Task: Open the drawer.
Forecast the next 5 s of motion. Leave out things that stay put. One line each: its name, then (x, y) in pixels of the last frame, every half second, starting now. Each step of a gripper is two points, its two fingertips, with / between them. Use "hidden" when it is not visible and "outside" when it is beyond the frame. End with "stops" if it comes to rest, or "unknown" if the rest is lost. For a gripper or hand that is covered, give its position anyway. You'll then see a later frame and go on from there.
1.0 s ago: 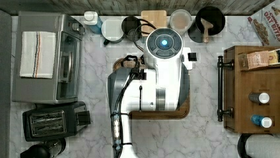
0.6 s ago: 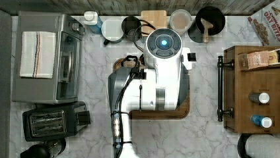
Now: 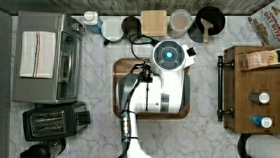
wooden drawer with black handle: (251, 89) (251, 89) (251, 89) (251, 89) (251, 89) (251, 89) (251, 89) (251, 89) (246, 89) (226, 89) (208, 89)
gripper: (172, 75)/(152, 67) (194, 83)/(174, 78) (224, 86)/(203, 81) (234, 86)/(213, 83) (227, 86)/(208, 84) (226, 84)/(208, 82) (223, 84)/(205, 83) (222, 85)/(204, 83) (218, 86)/(200, 83) (193, 84)/(176, 81) (177, 84)/(160, 81)

